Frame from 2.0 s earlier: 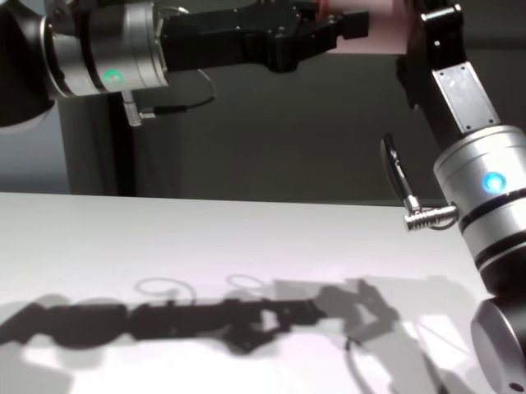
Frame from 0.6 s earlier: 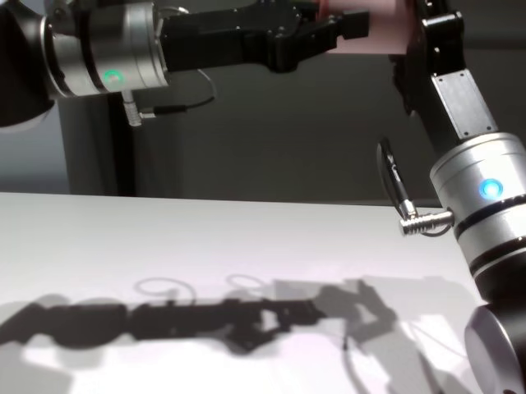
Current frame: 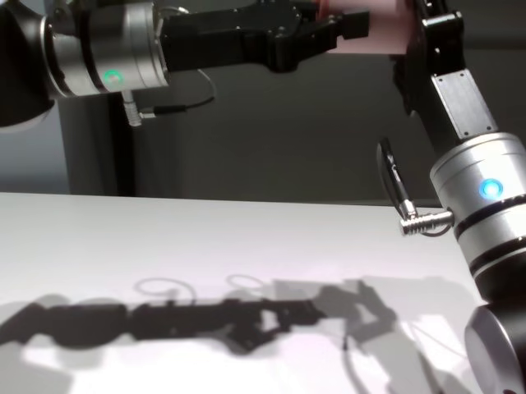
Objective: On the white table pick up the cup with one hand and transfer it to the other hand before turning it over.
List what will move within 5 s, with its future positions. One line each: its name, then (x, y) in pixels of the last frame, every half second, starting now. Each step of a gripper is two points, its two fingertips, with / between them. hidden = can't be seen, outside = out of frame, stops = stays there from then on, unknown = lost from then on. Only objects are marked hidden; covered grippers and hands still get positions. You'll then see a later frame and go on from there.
robot's left gripper: (370, 10)/(371, 12) (369, 10)/(371, 12) (370, 10)/(371, 12) (370, 9)/(373, 13) (372, 5)/(380, 15) outside/(387, 21) outside/(389, 26) outside/(385, 28) (348, 2)/(370, 35) (319, 16)/(340, 49) (265, 31)/(291, 61)

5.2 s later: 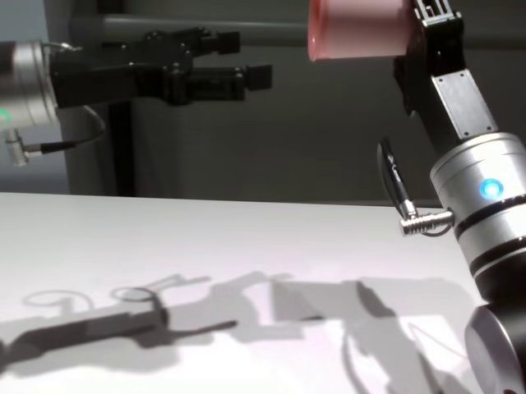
pink cup: (372, 21) (372, 21) (372, 21) (372, 21) (372, 21) (380, 20) (402, 18) (424, 17) (437, 22) (446, 33) (455, 43)
robot's left gripper: (235, 39)/(265, 68) (157, 72)/(199, 99) (108, 117)/(157, 141) (88, 158)/(140, 181) (87, 177)/(139, 200) (91, 175)/(143, 198) stops
robot's right gripper: outside/(395, 26) outside/(395, 26) outside/(395, 26) outside/(395, 26) outside/(395, 26) outside/(395, 26) outside/(400, 28) outside/(441, 24) outside outside outside

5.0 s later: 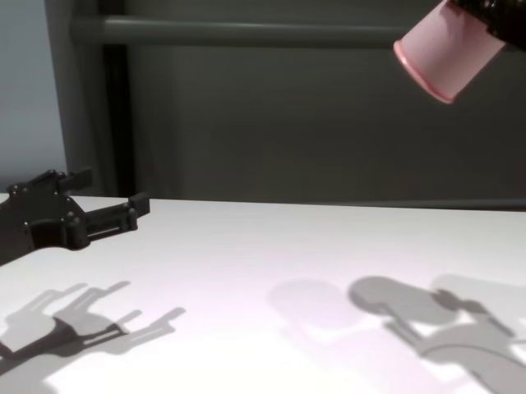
pink cup: (455, 43) (399, 102) (334, 181) (322, 234) (318, 262) (321, 273) (324, 284) (325, 290) stops
robot's right gripper: outside (380, 54)/(433, 58) (315, 138)/(366, 132) (287, 200)/(336, 187) (289, 229)/(337, 211) (294, 246)/(341, 228) (293, 252)/(342, 233) (290, 253)/(346, 231) (289, 252)/(348, 230) (282, 221)/(343, 200) (305, 151)/(368, 136)

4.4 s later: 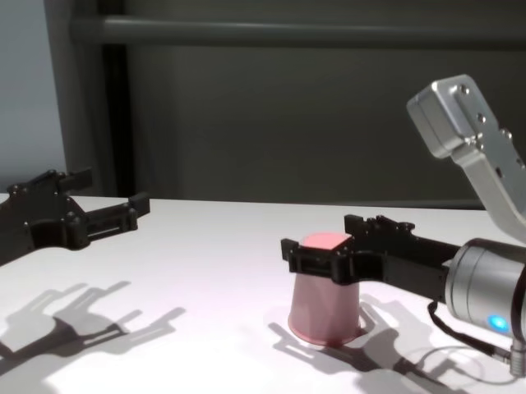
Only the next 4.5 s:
robot's right gripper: (284, 231)/(344, 210) (295, 165)/(358, 148) (362, 118)/(427, 106) (423, 134)/(491, 123) (440, 188)/(507, 175) (441, 212)/(508, 201) stops

